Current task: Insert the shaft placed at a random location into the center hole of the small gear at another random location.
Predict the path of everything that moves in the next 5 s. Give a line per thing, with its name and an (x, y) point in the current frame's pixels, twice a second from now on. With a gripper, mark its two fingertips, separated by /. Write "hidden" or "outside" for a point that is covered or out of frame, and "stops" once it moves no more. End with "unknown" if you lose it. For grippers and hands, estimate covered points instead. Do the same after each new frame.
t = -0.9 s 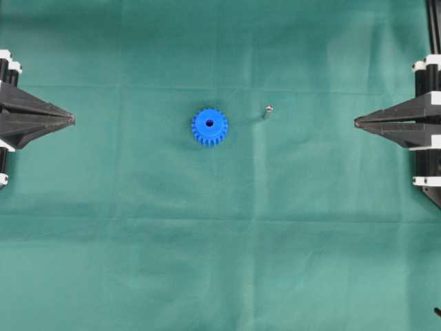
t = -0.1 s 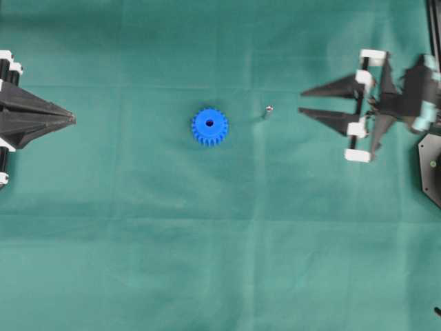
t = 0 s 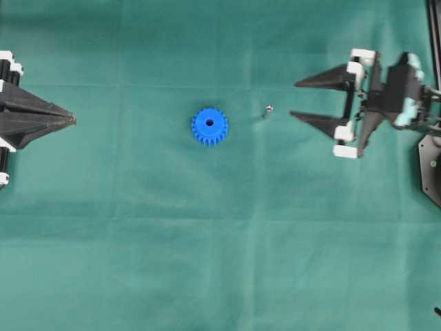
small metal shaft: (268, 111) (268, 111) (268, 111) (269, 109) (269, 102) (257, 102) (213, 106) (211, 110) (209, 113) (208, 116) (206, 119)
robot's right gripper: (290, 113)/(299, 74) (265, 113)/(275, 83) (265, 109)/(271, 93) (265, 106)/(269, 94) (268, 99)/(272, 86) (253, 100)/(257, 87) (210, 104)/(213, 91) (206, 108)/(209, 95) (205, 110)/(208, 97) (202, 114)/(204, 100) (202, 117)/(205, 104)

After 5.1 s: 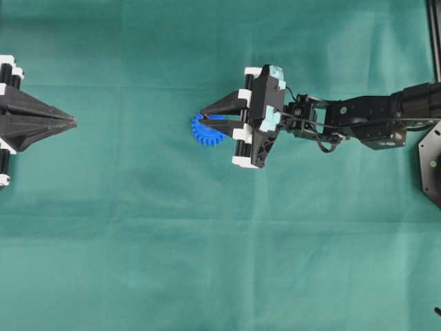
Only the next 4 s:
robot's right gripper: (201, 117)/(205, 104) (201, 116)/(204, 104) (205, 110)/(208, 97) (204, 116)/(207, 103) (206, 117)/(209, 105) (205, 120)/(209, 108) (202, 131)/(213, 94) (208, 122)/(218, 82) (262, 125)/(271, 85)

